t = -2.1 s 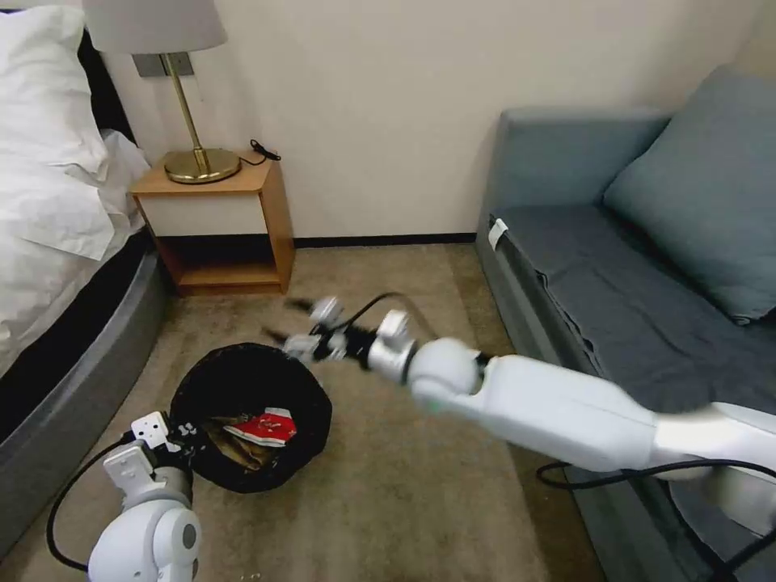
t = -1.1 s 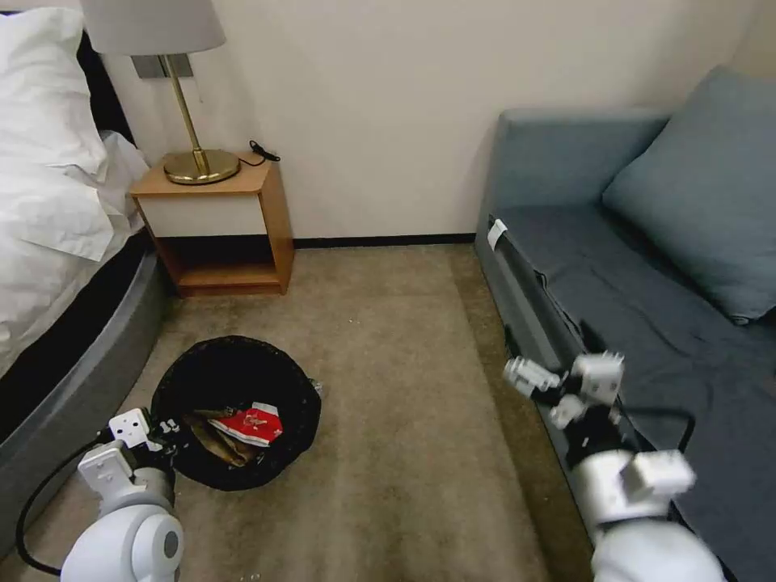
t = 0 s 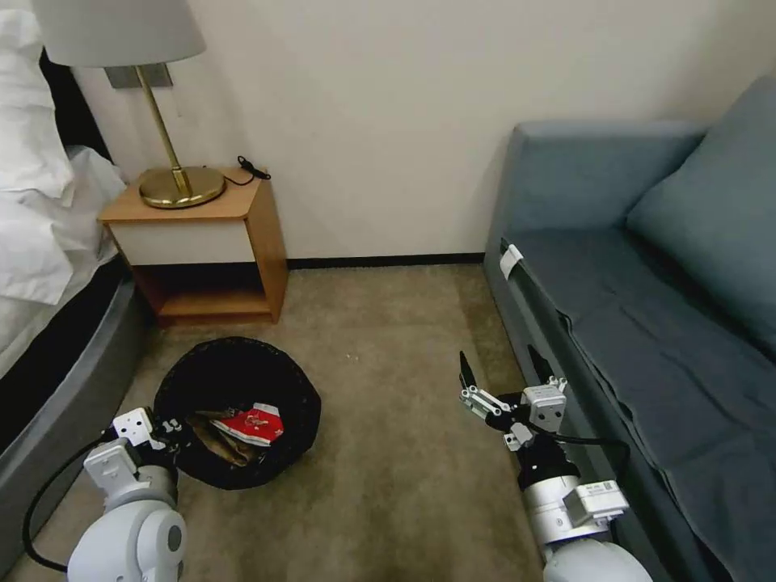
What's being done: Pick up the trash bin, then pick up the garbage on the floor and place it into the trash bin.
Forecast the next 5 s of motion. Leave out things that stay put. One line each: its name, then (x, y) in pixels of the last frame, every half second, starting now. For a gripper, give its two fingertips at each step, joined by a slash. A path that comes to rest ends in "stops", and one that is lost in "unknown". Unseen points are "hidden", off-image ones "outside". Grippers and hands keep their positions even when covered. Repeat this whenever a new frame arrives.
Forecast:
trash bin with black liner: (238, 413) (235, 413) (229, 409) (226, 407) (216, 407) (205, 408) (197, 410) (191, 413) stops
robot's left gripper: (166, 416)/(168, 415) (165, 418)/(167, 417) (155, 413)/(157, 412) (152, 412)/(154, 411) (144, 412)/(146, 411) (116, 417)/(118, 416) (117, 421)/(119, 420) (109, 423)/(111, 422) (112, 426)/(113, 425) stops
robot's right gripper: (529, 351)/(464, 358) (520, 346)/(456, 355) (507, 338)/(445, 350) (498, 338)/(437, 352) (448, 311)/(396, 328) (363, 331)/(323, 357) (311, 378)/(284, 417) (310, 423)/(293, 467) (308, 441)/(293, 486) (301, 459)/(288, 504) (300, 470)/(288, 512)

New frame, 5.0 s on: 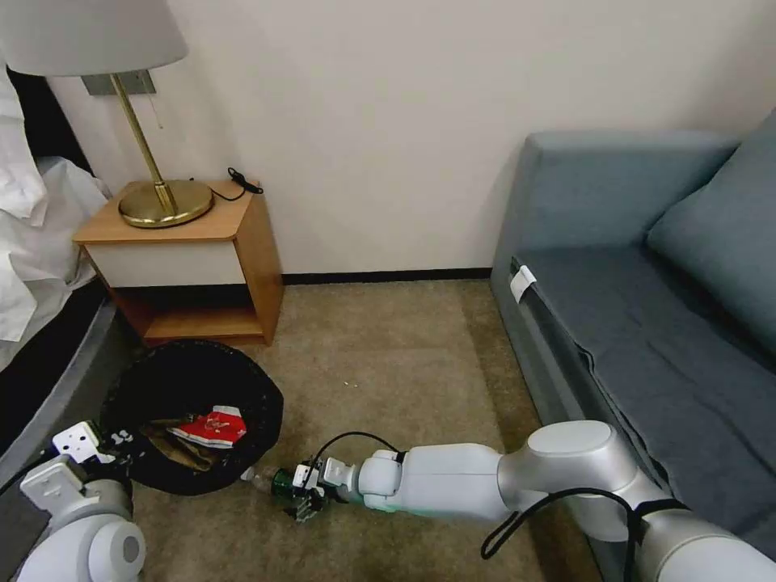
trash bin with black liner: (193, 417) (193, 417) (194, 417) (195, 417) (195, 415) (211, 415) (214, 414) (216, 412) (218, 410) (229, 424) (243, 447)
clear plastic bottle with green label: (278, 481) (276, 486) (276, 487) (284, 474) (318, 432) (311, 314) (185, 366) (184, 395) (221, 409) (236, 423) (255, 443)
robot's left gripper: (116, 428)/(117, 427) (115, 430)/(117, 429) (118, 429)/(120, 428) (119, 429)/(121, 428) (117, 425)/(119, 424) (133, 425)/(135, 424) (144, 422)/(146, 421) (144, 418)/(145, 417) (147, 417)/(149, 416) (158, 438)/(159, 437) (179, 467)/(180, 466)
robot's right gripper: (300, 468)/(288, 511) (299, 482)/(292, 508) (299, 489)/(296, 502) (307, 476)/(306, 478) (346, 429)/(346, 431) (360, 326)/(359, 328) (201, 374)/(198, 377) (210, 415)/(204, 426) (232, 386)/(206, 427) (248, 316)/(209, 367) (275, 306)/(236, 354)

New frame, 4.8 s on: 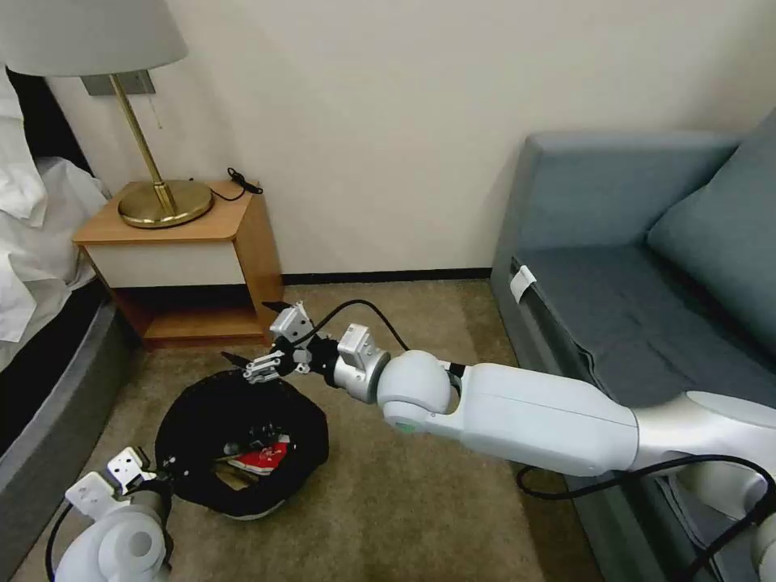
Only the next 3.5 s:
robot's left gripper: (172, 458)/(173, 457) (180, 470)/(182, 468) (157, 466)/(186, 444) (145, 382)/(203, 369) (162, 370)/(222, 363) (182, 373)/(242, 369) (197, 369)/(256, 370) unknown
robot's right gripper: (265, 307)/(225, 356) (286, 306)/(247, 352) (303, 297)/(264, 340) (430, 238)/(378, 258) (608, 263)/(532, 270) (602, 321)/(528, 311) (569, 333)/(499, 326) unknown

